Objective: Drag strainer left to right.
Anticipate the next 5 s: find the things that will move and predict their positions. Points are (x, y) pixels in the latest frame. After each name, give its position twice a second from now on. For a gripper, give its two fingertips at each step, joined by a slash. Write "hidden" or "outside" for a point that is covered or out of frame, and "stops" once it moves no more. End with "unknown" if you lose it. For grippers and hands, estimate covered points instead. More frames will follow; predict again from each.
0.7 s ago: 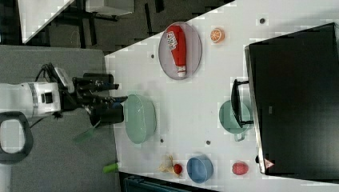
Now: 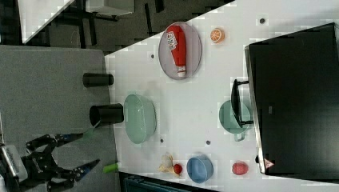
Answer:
green oval strainer: (140, 119) (140, 119) (140, 119) (140, 119) (141, 119) (146, 118) (150, 117) (157, 116) (171, 112) (184, 110) (192, 110)
black two-finger gripper: (83, 135)/(100, 160) (99, 126)/(111, 146) (115, 120)/(124, 138) (132, 115)/(136, 133) (145, 112)/(147, 130) (151, 110)/(153, 130) (157, 108)/(158, 129) (165, 106)/(166, 127) (178, 100)/(180, 123) (193, 97)/(194, 121) (194, 95)/(198, 119)

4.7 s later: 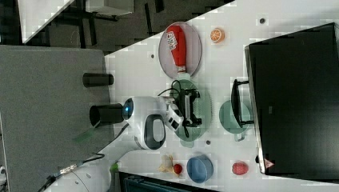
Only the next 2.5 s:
green oval strainer: (191, 110) (194, 111) (196, 111) stops
black two-finger gripper: (200, 96)/(201, 121) (190, 95)/(195, 118) (179, 93)/(189, 114) (160, 98)/(172, 118) (129, 111)/(142, 133) (104, 121)/(118, 144)

